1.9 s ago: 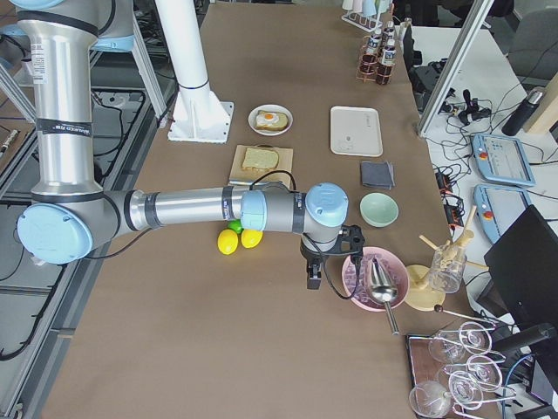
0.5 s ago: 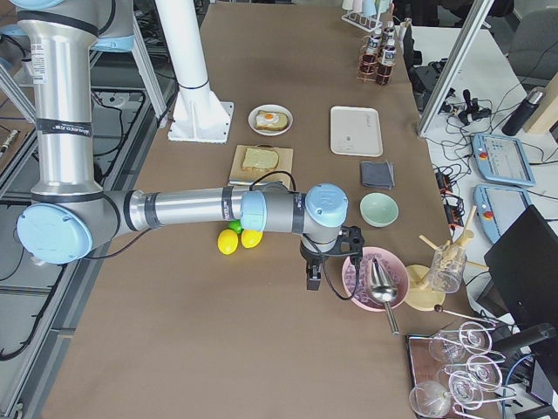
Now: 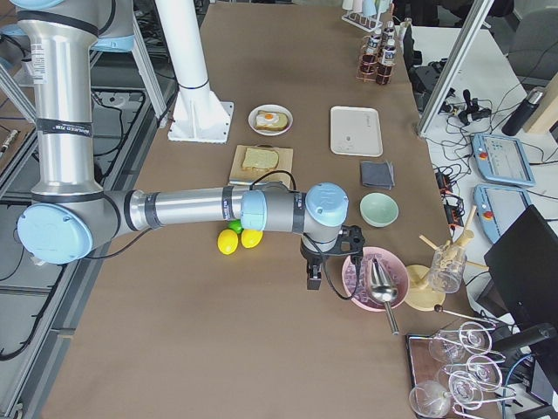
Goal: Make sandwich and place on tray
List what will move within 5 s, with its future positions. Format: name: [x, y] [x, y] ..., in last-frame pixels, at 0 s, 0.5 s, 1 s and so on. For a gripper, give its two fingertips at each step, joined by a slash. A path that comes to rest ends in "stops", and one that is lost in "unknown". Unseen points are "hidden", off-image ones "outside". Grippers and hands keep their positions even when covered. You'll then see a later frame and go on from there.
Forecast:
robot's right gripper: [311, 253]/[311, 283] [311, 253]/[311, 284] [311, 254]/[311, 284] [310, 253]/[311, 283] [308, 254]/[308, 284] [306, 255]/[306, 286] [307, 254]/[306, 285] [308, 252]/[308, 283] [313, 248]/[314, 279] [324, 236]/[328, 265] [337, 190]/[339, 216]

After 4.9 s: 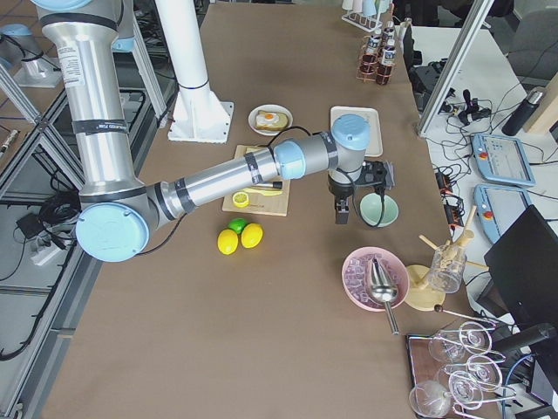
plain bread slice: [260, 159] [260, 159] [260, 159] [260, 159] [260, 159] [260, 159] [260, 159] [260, 159] [260, 159] [261, 156] [264, 146]
robot's left gripper: outside outside/[325, 1] [324, 13]/[322, 16] [322, 35]/[322, 39] [320, 47]/[320, 51] stops
robot's right gripper: [337, 196]/[339, 222] [332, 170]/[336, 194] [323, 151]/[328, 175] [316, 134]/[317, 156] [296, 128]/[296, 149] [275, 139]/[274, 159] [265, 151]/[264, 170] [265, 154]/[264, 173] [263, 159]/[262, 172] [263, 163]/[263, 164] [266, 150]/[266, 152]

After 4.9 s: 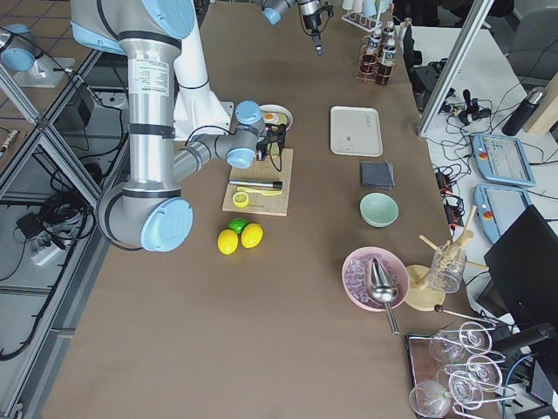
plain bread slice: [263, 148] [268, 133] [273, 119] [272, 117] stops
robot's left gripper: [319, 50]/[320, 56] [320, 51]/[320, 56] [320, 51]/[320, 56] [320, 51]/[320, 57] [320, 51]/[320, 57] [320, 52]/[320, 57] [320, 52]/[320, 57] [322, 53]/[322, 58] [318, 62]/[318, 66] [306, 78]/[306, 82] [287, 94]/[287, 98]
robot's right gripper: [266, 153]/[265, 155] [272, 130]/[271, 131] [274, 118]/[274, 120] [275, 115]/[275, 117] [273, 120]/[272, 121] [271, 120]/[271, 121] [272, 119]/[271, 122] [280, 109]/[276, 125] [300, 109]/[295, 128] [318, 127]/[314, 148] [323, 136]/[319, 157]

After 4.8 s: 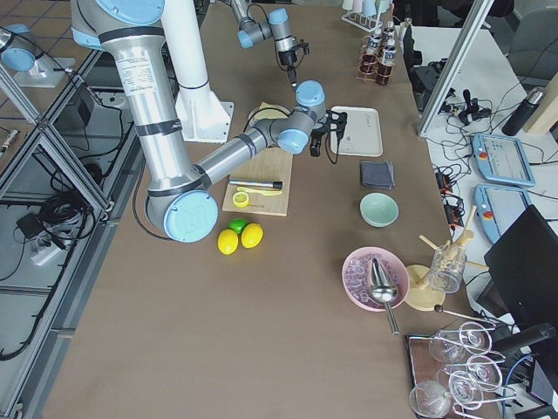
plain bread slice: [271, 114] [271, 114] [271, 114] [271, 114] [271, 114] [271, 115] [270, 115] [271, 113] [278, 110] [302, 108] [326, 106]
small white plate: [270, 120] [270, 120] [270, 120] [270, 120] [270, 120] [270, 120] [270, 121] [270, 119] [278, 116] [302, 114] [326, 112]
robot's left gripper: [295, 87]/[295, 92] [280, 99]/[279, 104] [277, 104]/[276, 107] [275, 105]/[275, 108] [274, 107]/[274, 109] [273, 110]/[272, 111] [272, 110]/[272, 110] [273, 108]/[273, 109] [277, 105]/[277, 105] [292, 101]/[292, 101] [312, 99]/[312, 99]

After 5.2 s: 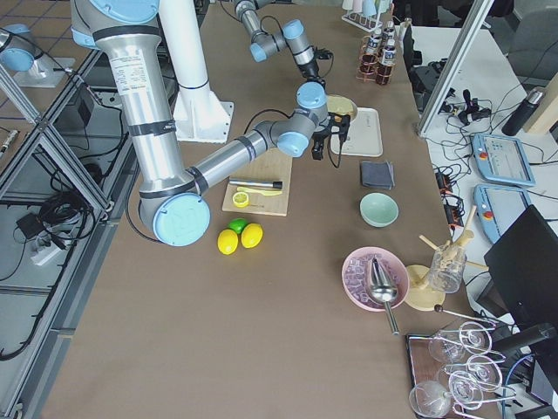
plain bread slice: [336, 106] [348, 111] [360, 116] [360, 119] [357, 122] stops
small white plate: [336, 111] [348, 116] [361, 121] [360, 124] [357, 127] stops
bread slice with fried egg: [336, 111] [348, 116] [360, 122] [360, 125] [357, 128] stops
robot's left gripper: [321, 101]/[321, 101] [339, 107]/[339, 107] [346, 110]/[347, 111] [344, 114]/[345, 114] [343, 115]/[344, 115] [343, 114]/[346, 115] [340, 104]/[349, 107] [330, 86]/[336, 90] [331, 68]/[332, 75] [332, 65]/[333, 72] [331, 58]/[331, 66]
robot's right gripper: [325, 136]/[320, 157] [324, 136]/[320, 157] [324, 135]/[320, 157] [324, 135]/[320, 156] [324, 134]/[320, 155] [325, 133]/[320, 154] [324, 132]/[320, 153] [329, 131]/[324, 154] [341, 150]/[337, 173] [345, 167]/[341, 190] [333, 195]/[333, 219]

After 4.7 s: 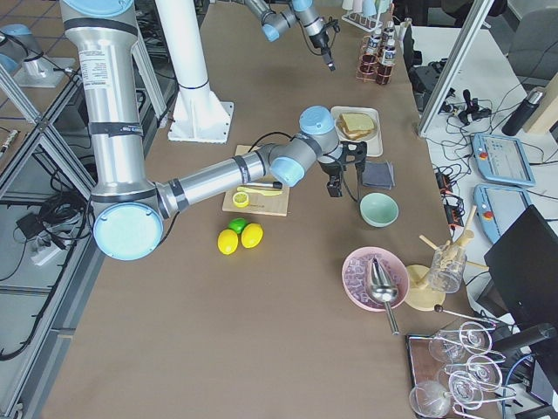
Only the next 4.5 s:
robot's left gripper: [332, 64]/[333, 71] [330, 51]/[328, 59] [333, 21]/[329, 30] outside outside stops
robot's right gripper: [343, 172]/[340, 195] [327, 211]/[329, 235] [314, 247]/[321, 272] [310, 255]/[315, 283] [309, 250]/[314, 279] [310, 254]/[316, 283] [310, 254]/[316, 284] [309, 257]/[315, 287] stops

